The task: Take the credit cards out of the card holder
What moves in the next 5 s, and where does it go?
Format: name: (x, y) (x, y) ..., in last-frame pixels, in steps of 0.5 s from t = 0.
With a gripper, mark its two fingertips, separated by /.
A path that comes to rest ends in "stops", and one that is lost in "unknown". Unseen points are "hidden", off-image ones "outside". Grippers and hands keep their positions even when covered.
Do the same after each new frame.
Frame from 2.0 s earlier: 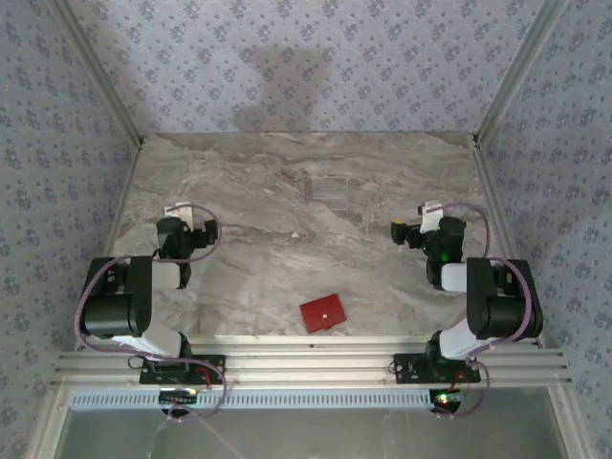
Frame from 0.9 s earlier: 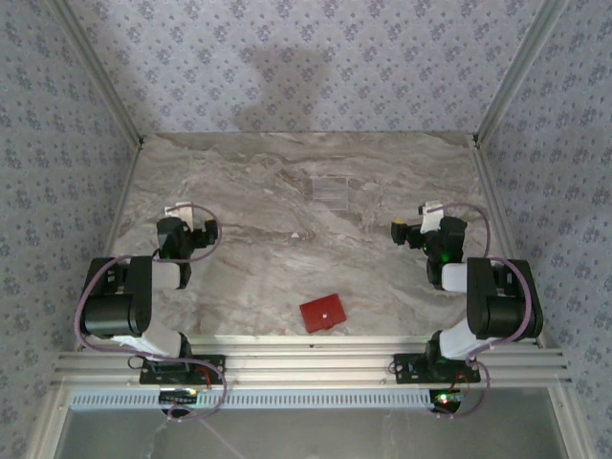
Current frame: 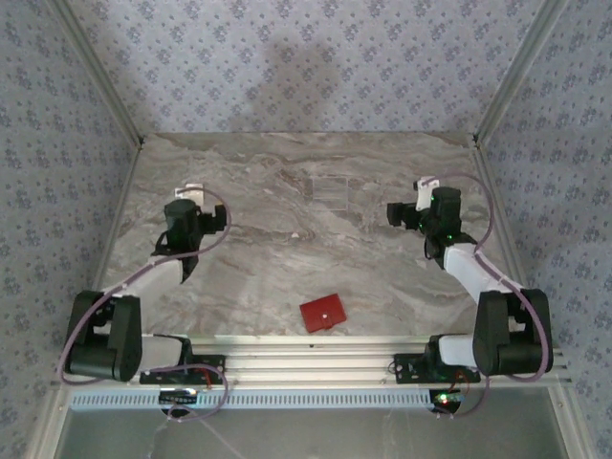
red card holder: (322, 313) (322, 313) (322, 313) (321, 311) (317, 308) (311, 304) (310, 303) (310, 301) (311, 290) (307, 261) (304, 255)
robot's left gripper: (182, 205)/(217, 204) (186, 204)/(222, 199) (193, 219)/(228, 216) (194, 225)/(228, 222) (207, 232)/(241, 232) (219, 254)/(252, 251) (201, 250)/(236, 245) (194, 247)/(230, 245) (196, 248)/(232, 245) (204, 252)/(237, 244) (220, 256)/(250, 245)
robot's right gripper: (393, 205)/(424, 202) (360, 245)/(386, 242) (337, 303)/(363, 298) (315, 324)/(342, 324) (310, 317)/(337, 320) (301, 292)/(330, 292) (292, 296)/(327, 295) (297, 300)/(327, 300) (302, 286)/(326, 288) (296, 258)/(320, 258) (291, 254)/(322, 251)

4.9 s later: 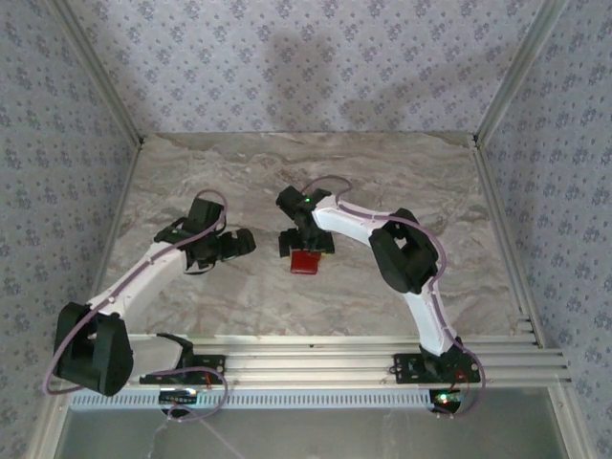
red card holder: (304, 255) (304, 255) (304, 255) (304, 255) (302, 254) (295, 253) (293, 255) stops
robot's left gripper: (218, 256)/(249, 245) (230, 256)/(259, 244) (237, 257)/(265, 244) (233, 254)/(259, 238) (234, 251)/(260, 235) (261, 252)/(274, 245) (281, 254)/(285, 252) (281, 251)/(283, 250) (276, 249)/(278, 248) (256, 237)/(257, 236) (253, 238)/(254, 236)
robot's right gripper: (290, 254)/(321, 253) (300, 248)/(320, 236) (320, 260)/(322, 245) (314, 262)/(314, 247) (310, 258)/(310, 247) (304, 256)/(304, 250) (300, 257)/(301, 253) (300, 257)/(301, 254) (298, 258)/(303, 243) (286, 240)/(302, 232) (295, 253)/(317, 251)

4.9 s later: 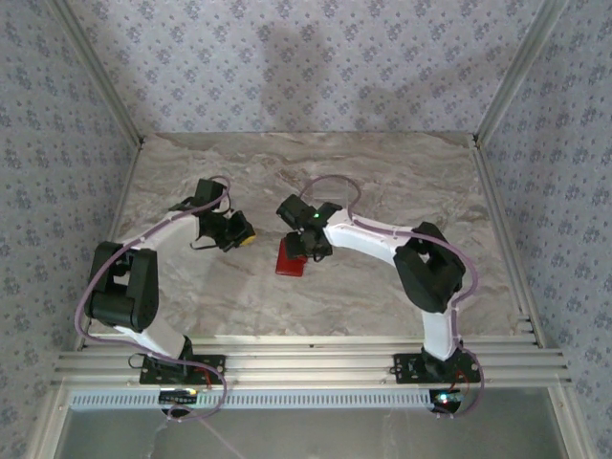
robot's left gripper: (252, 238)/(254, 236) (253, 238)/(255, 236) (253, 238)/(255, 236) (253, 238)/(255, 236) (257, 242)/(259, 240) (266, 244)/(275, 239) (270, 248)/(288, 240) (270, 250)/(292, 240) (270, 253)/(296, 241) stops
robot's right gripper: (295, 252)/(317, 250) (298, 253)/(318, 253) (292, 249)/(315, 249) (296, 252)/(316, 252) (310, 255)/(320, 255) (311, 250)/(313, 250) (308, 244)/(310, 244) (305, 242)/(306, 242) stops

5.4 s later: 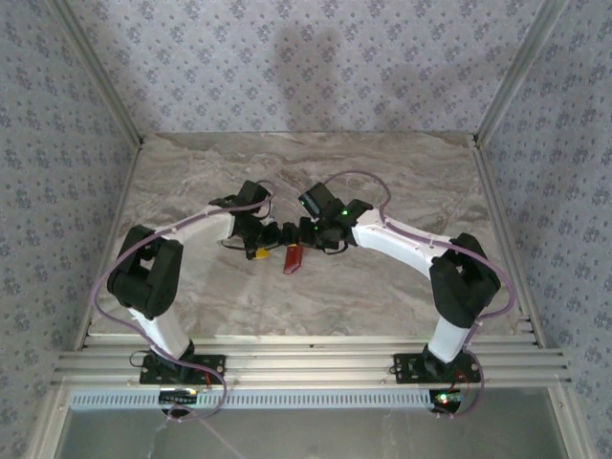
robot's left gripper: (270, 254)/(297, 244) (273, 259)/(299, 248) (276, 260)/(300, 251) (279, 262)/(303, 256) (279, 265)/(304, 259) (273, 262)/(300, 257) (272, 263)/(299, 257) (276, 266)/(302, 260) (268, 262)/(293, 256) (261, 255)/(280, 250) (272, 254)/(275, 253)
robot's right gripper: (305, 240)/(305, 240) (306, 242)/(307, 243) (308, 241)/(308, 242) (310, 238)/(310, 239) (309, 239)/(310, 239) (310, 241)/(311, 241) (311, 241)/(312, 241) (311, 241)/(312, 241) (312, 241)/(312, 241) (313, 241)/(313, 241) (328, 247)/(328, 248)

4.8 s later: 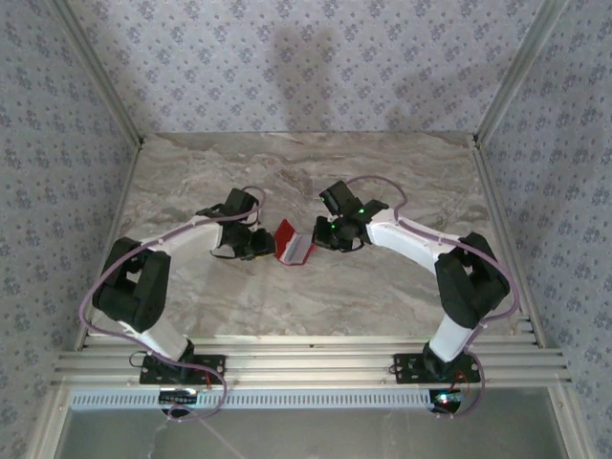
red card holder: (294, 244) (301, 252) (301, 256) (298, 259) (304, 262) (307, 264) (315, 265) (316, 265) stops
robot's left gripper: (267, 254)/(273, 252) (279, 270)/(282, 269) (285, 281)/(289, 279) (282, 280)/(287, 278) (262, 278)/(273, 274) (288, 259)/(297, 257) (300, 265)/(307, 263) (298, 264)/(306, 262) (305, 253)/(312, 251) (300, 257)/(308, 256) (289, 260)/(296, 259)
robot's right gripper: (317, 242)/(318, 242) (331, 243)/(331, 243) (322, 242)/(322, 242) (299, 244)/(300, 244) (321, 245)/(322, 245) (322, 250)/(323, 250) (356, 258)/(358, 258) (353, 245)/(368, 246) (322, 245)/(327, 246) (329, 265)/(332, 266) (332, 267)/(333, 267)

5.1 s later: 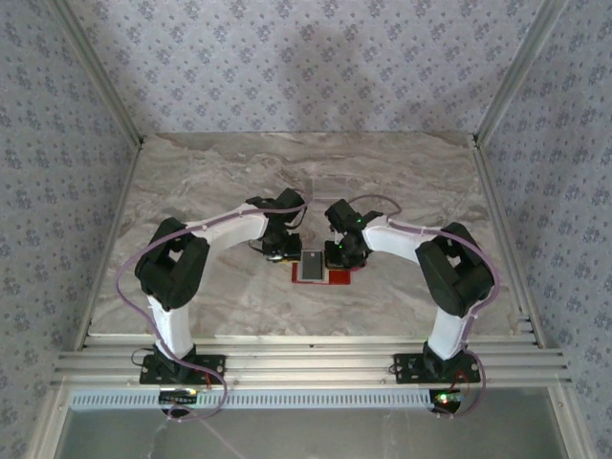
robot's left gripper: (288, 261)/(294, 260) (283, 267)/(288, 267) (284, 269)/(288, 268) (283, 270)/(287, 270) (277, 274)/(281, 273) (291, 261)/(297, 260) (291, 265)/(297, 264) stops
robot's right gripper: (332, 267)/(333, 267) (331, 267)/(332, 268) (324, 267)/(325, 267) (319, 270)/(320, 270) (319, 264)/(323, 264) (318, 260)/(326, 261) (316, 263)/(325, 265) (314, 266)/(323, 268) (314, 267)/(321, 268) (316, 266)/(321, 267) (319, 264)/(326, 265)

